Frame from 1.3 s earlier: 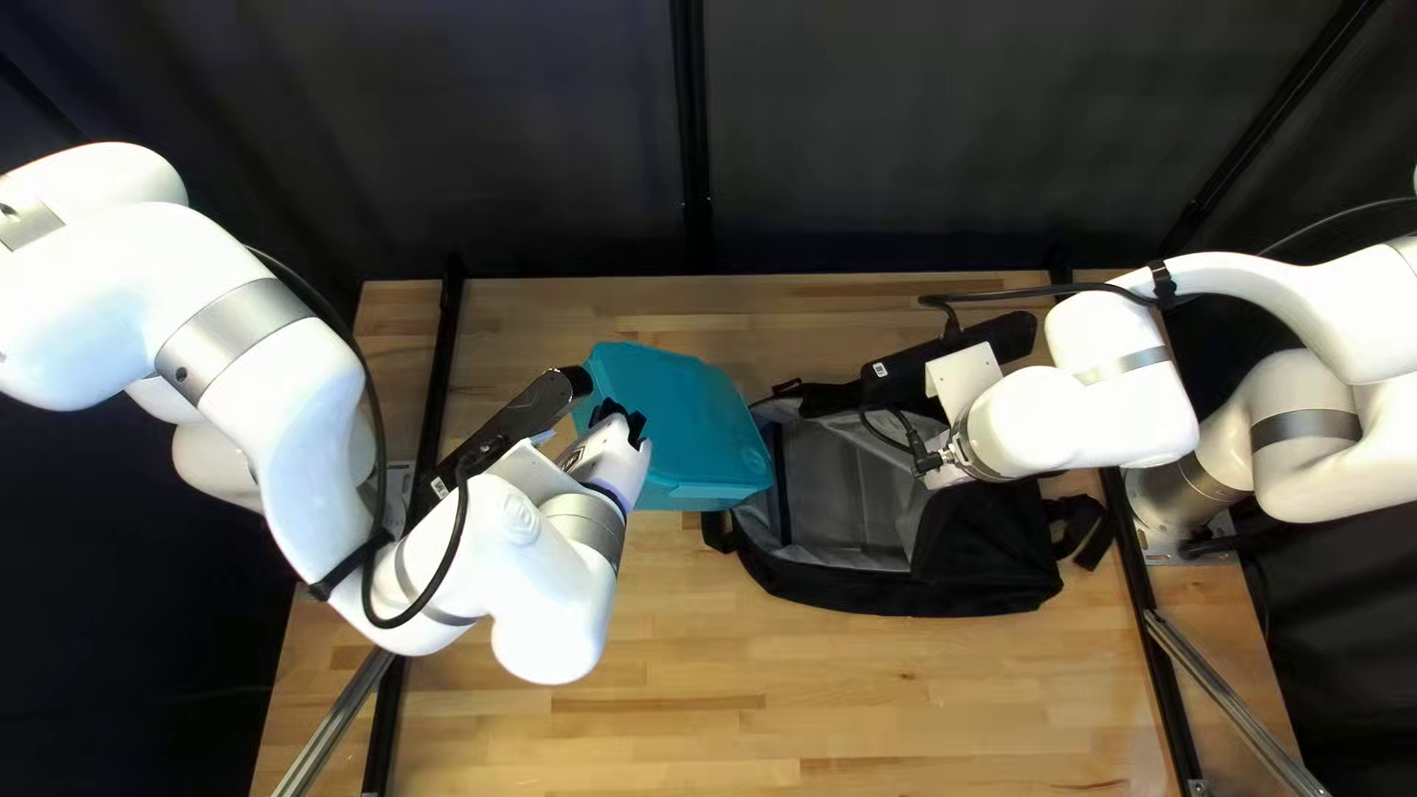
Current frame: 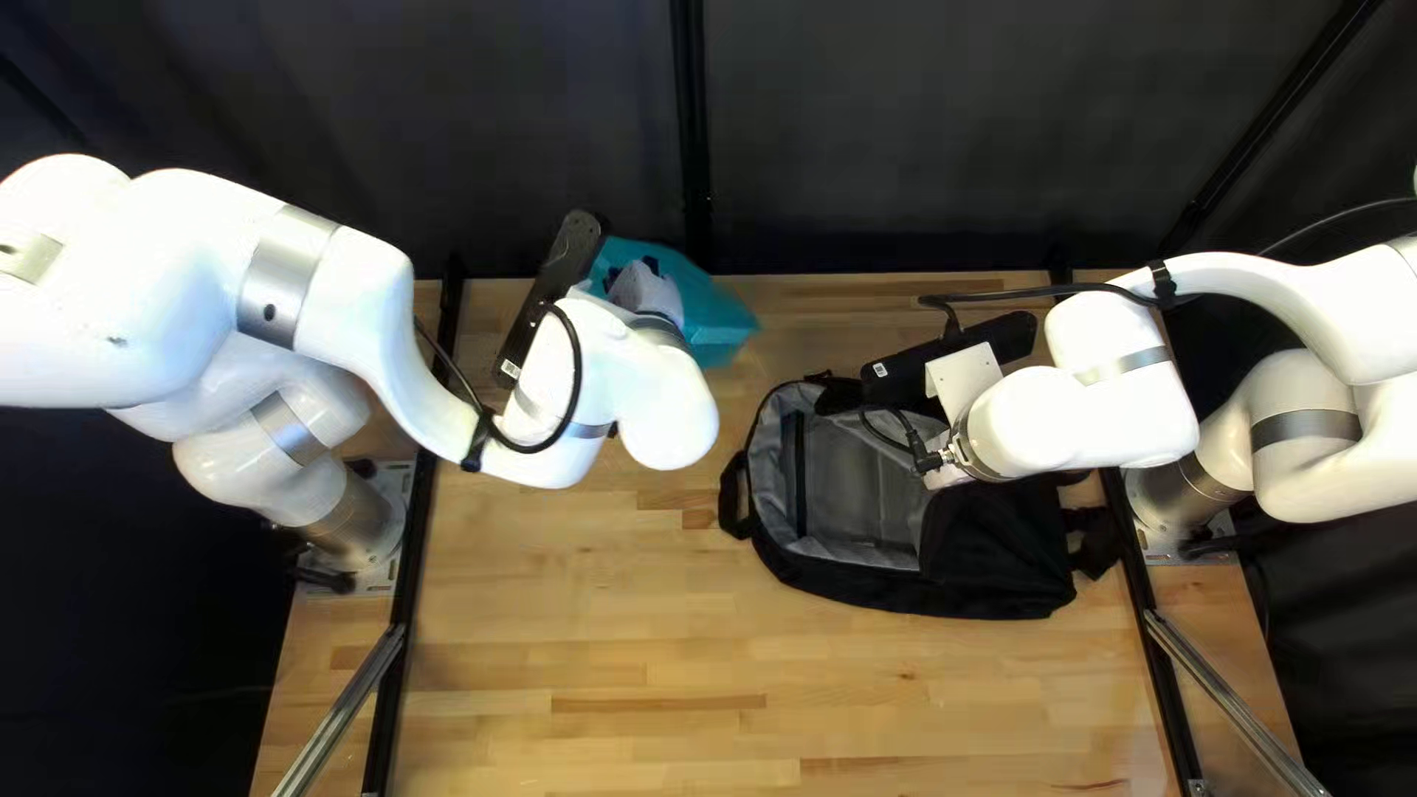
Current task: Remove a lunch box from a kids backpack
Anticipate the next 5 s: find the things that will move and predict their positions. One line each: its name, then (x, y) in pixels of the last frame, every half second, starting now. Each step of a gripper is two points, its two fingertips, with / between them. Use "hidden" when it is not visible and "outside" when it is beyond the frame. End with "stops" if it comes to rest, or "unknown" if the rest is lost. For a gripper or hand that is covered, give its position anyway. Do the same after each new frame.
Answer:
teal lunch box: (660, 310) (653, 316) (655, 317) (655, 317) (655, 317) (662, 352) (653, 389) (649, 401) stops
robot's left gripper: (613, 280)/(613, 280) (612, 283)/(612, 283) (612, 283)/(612, 283) (612, 283)/(612, 283) (612, 283)/(612, 283) (633, 320)/(633, 320) (603, 372)/(640, 305) (588, 400)/(627, 330) (588, 296)/(623, 212) (574, 265)/(610, 174) (574, 265)/(610, 174)
robot's right gripper: (947, 459)/(947, 459) (947, 459)/(947, 459) (947, 459)/(947, 459) (947, 459)/(947, 459) (947, 459)/(947, 459) (947, 459)/(947, 459) (947, 459)/(947, 459) (947, 459)/(947, 459) (947, 459)/(947, 459) (947, 459)/(947, 459) (913, 471)/(987, 444)

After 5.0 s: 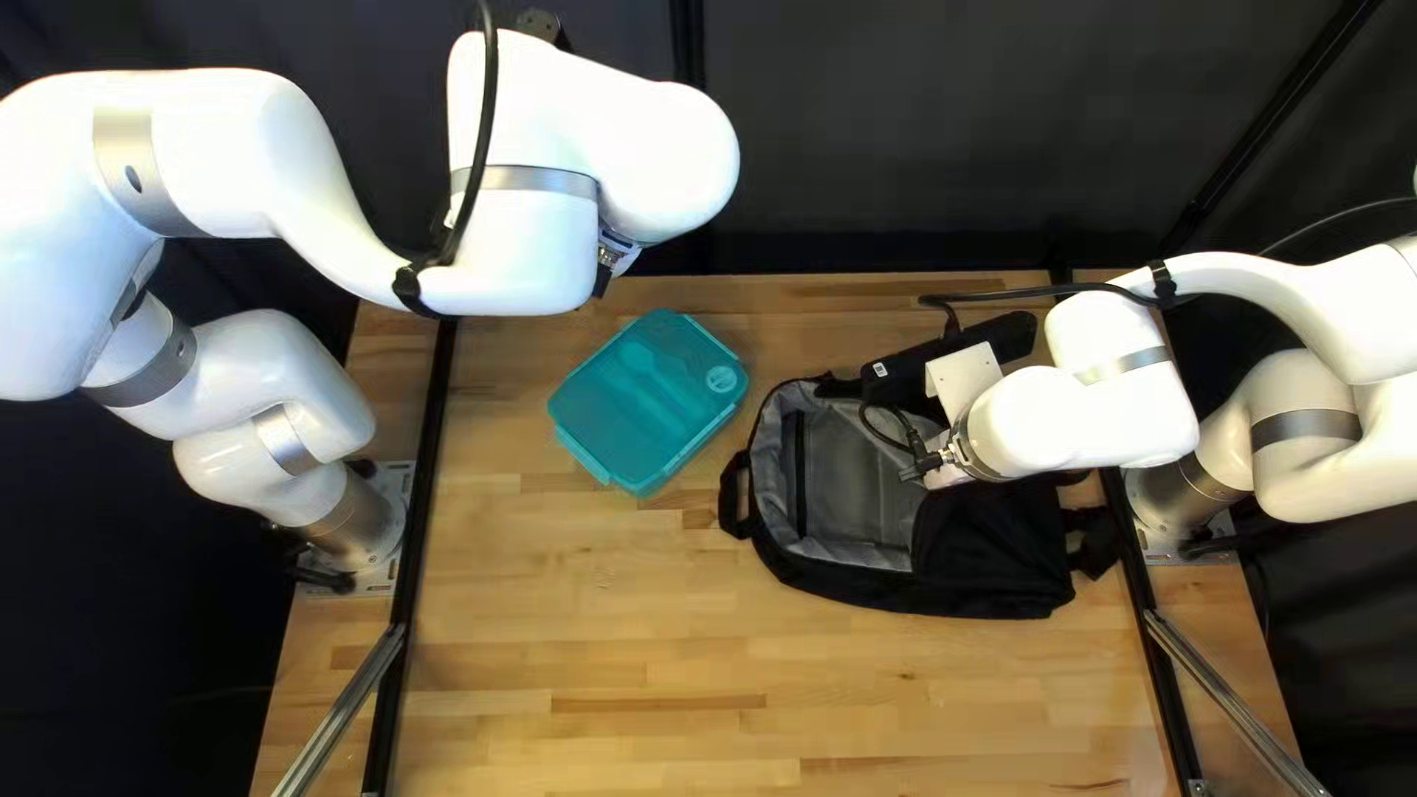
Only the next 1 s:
robot's right gripper: (913, 471)/(987, 444) (884, 458)/(958, 427) (865, 422)/(941, 395)

